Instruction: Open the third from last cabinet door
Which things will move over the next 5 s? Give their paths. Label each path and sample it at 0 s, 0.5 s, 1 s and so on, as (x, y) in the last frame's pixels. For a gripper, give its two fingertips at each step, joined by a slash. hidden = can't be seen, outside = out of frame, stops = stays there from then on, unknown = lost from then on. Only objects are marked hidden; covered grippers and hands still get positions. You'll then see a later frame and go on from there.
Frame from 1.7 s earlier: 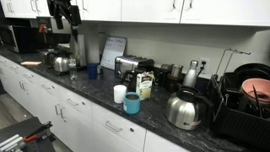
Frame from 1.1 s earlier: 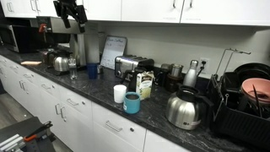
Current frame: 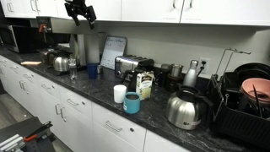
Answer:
gripper: (93, 28)/(80, 25) (85, 12)/(72, 7) (83, 11)/(71, 5) (83, 10)/(71, 4) (84, 5)/outside outside outside outside outside (88, 1)/outside (87, 1)/outside

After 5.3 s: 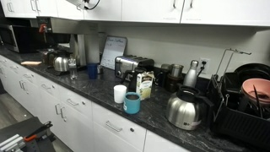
gripper: (86, 2)/outside (86, 3)/outside (85, 3)/outside (85, 3)/(83, 2) (85, 3)/(83, 2) (85, 3)/(83, 2) (85, 3)/(83, 2) (84, 2)/(82, 1) (83, 2)/(80, 1) (80, 1)/(78, 0) (77, 0)/outside

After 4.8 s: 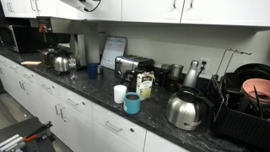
white cabinet door: (100, 10) (97, 10) (96, 9) (95, 9) (94, 9) (93, 9) (91, 9) (91, 9) stops
gripper: (79, 0)/outside outside outside outside outside outside outside outside outside outside outside

